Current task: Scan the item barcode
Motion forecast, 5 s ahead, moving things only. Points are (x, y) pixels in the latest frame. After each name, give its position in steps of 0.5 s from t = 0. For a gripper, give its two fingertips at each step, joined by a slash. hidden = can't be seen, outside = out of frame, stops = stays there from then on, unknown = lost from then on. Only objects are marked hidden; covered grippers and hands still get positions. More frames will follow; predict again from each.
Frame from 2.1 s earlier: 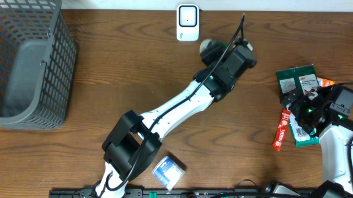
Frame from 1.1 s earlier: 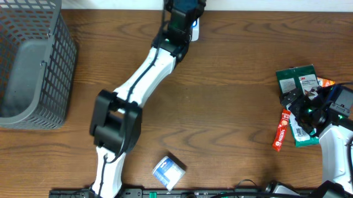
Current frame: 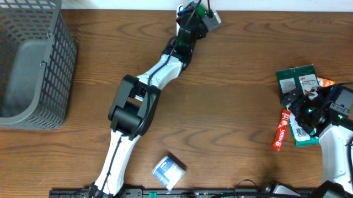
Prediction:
small jar with green lid: (197, 12) (192, 10) (194, 14) (193, 13) (192, 9) (191, 6) (202, 47) (232, 71) (255, 94) (259, 106) (261, 111)
robot's left gripper: (191, 2)/(199, 15) (188, 3)/(196, 16) (189, 3)/(196, 16) (189, 3)/(196, 16) outside/(197, 10) outside (178, 24)/(197, 29) (224, 60)/(240, 65) (255, 95)/(270, 104) (258, 102)/(274, 113) (256, 96)/(275, 109)
robot's right gripper: (281, 96)/(297, 115) (281, 96)/(297, 115) (281, 96)/(297, 115) (281, 96)/(297, 115) (281, 96)/(297, 115) (281, 96)/(297, 115) (281, 96)/(297, 115) (289, 94)/(306, 117) (311, 83)/(334, 106) (311, 84)/(335, 106) (309, 86)/(333, 108)

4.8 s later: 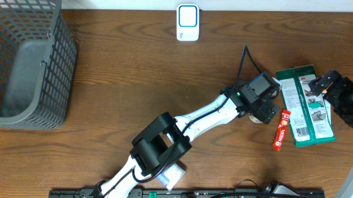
small jar with green lid: (261, 111) (261, 111) (261, 111) (265, 112) (278, 115) (287, 116) stops
white round tub with blue label: (169, 173) (169, 173) (169, 173) (169, 173) (169, 173) (169, 173) (169, 173) (169, 173) (171, 169) (179, 155) (189, 139)
red Nescafe stick sachet: (282, 130) (282, 130) (282, 130) (282, 130) (284, 131) (289, 134) stops
robot's left gripper: (257, 100)/(276, 113) (233, 60)/(257, 71) (161, 52)/(162, 52) (133, 61)/(141, 61) (120, 63)/(131, 63) (92, 66)/(114, 62) (71, 69)/(96, 61) (70, 67)/(96, 59) (71, 67)/(96, 59) (73, 66)/(97, 58) (77, 64)/(102, 55)
robot's right gripper: (311, 84)/(335, 106) (304, 88)/(326, 105) (254, 95)/(254, 95) (242, 118)/(242, 118) (271, 121)/(271, 121) (229, 100)/(241, 104) (175, 135)/(191, 126) (160, 169)/(172, 148) (165, 181)/(176, 158) (178, 161)/(193, 141) (181, 147)/(199, 130)

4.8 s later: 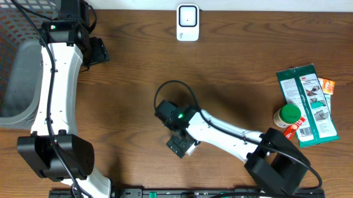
white round tub with blue label: (185, 142) (195, 135) (205, 127) (213, 122) (211, 123) (211, 122) (210, 122) (210, 122) (207, 119) (204, 114) (202, 109)
robot's left gripper: (74, 66)/(98, 58) (83, 61)/(107, 52) (96, 61)/(120, 54) (103, 61)/(127, 55) (131, 72)/(132, 72) (166, 85)/(167, 85) (187, 98)/(188, 98) (198, 104)/(198, 104) (196, 109)/(197, 109) (193, 104)/(194, 104) (188, 98)/(190, 99)
robot's right gripper: (179, 150)/(197, 131) (184, 136)/(204, 122) (197, 122)/(218, 111) (199, 110)/(220, 102) (212, 114)/(225, 113) (228, 126)/(228, 126) (221, 141)/(221, 141) (220, 138)/(220, 138) (215, 130)/(215, 130) (211, 123)/(211, 123) (208, 118)/(208, 118)

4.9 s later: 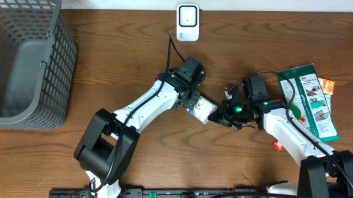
white round tub with blue label: (202, 109) (202, 108) (202, 107) (201, 107) (201, 107) (201, 107) (201, 106) (199, 105) (198, 102) (200, 94) (196, 88)
robot's left gripper: (188, 99)/(190, 100) (186, 94)/(189, 96) (182, 93)/(185, 94) (181, 97)/(182, 97) (181, 91)/(182, 92) (186, 94)/(187, 95) (186, 97)/(187, 97) (187, 97)/(188, 98) (183, 95)/(184, 96) (186, 98)/(187, 98) (180, 88)/(181, 88)
robot's right gripper: (208, 118)/(208, 118) (209, 117)/(209, 117) (212, 120)/(212, 120) (209, 119)/(209, 119) (209, 119)/(209, 119) (210, 118)/(210, 118) (210, 118)/(210, 118) (207, 113)/(207, 113) (202, 109)/(202, 109) (188, 102)/(188, 102) (202, 88)/(202, 88)

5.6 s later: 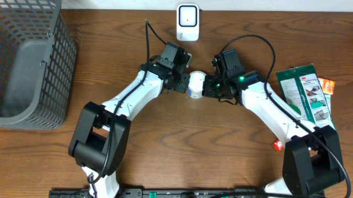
white round tub with blue label: (196, 85) (197, 85) (197, 85) (197, 85) (197, 85) (196, 85) (194, 87) (193, 87) (193, 88) (198, 82) (203, 76)
robot's left gripper: (182, 82)/(183, 82) (182, 81)/(183, 81) (154, 67)/(156, 67) (139, 75)/(144, 74) (128, 80)/(143, 78) (128, 80)/(143, 77) (128, 80)/(143, 77) (128, 80)/(143, 77) (128, 80)/(143, 77) (123, 78)/(139, 75) (85, 64)/(105, 56)
robot's right gripper: (205, 89)/(205, 89) (202, 85)/(215, 86) (204, 65)/(231, 65) (189, 71)/(217, 67) (187, 71)/(211, 67) (185, 87)/(208, 82) (183, 90)/(205, 85) (183, 91)/(203, 86) (184, 91)/(203, 86) (188, 89)/(207, 84) (192, 81)/(213, 74)

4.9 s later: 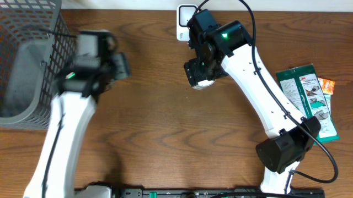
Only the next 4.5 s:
white round tub with blue label: (203, 76) (204, 74) (212, 56) (210, 27) hidden hidden hidden hidden hidden (183, 8)
robot's left gripper: (102, 66)/(121, 61) (65, 70)/(89, 57) stops
robot's right gripper: (192, 81)/(213, 75) (192, 78)/(214, 72) (204, 60)/(226, 57) (199, 30)/(222, 25) (192, 19)/(215, 13) (181, 13)/(201, 5) (179, 12)/(197, 3) (175, 0)/outside (174, 5)/outside (175, 13)/(190, 2)

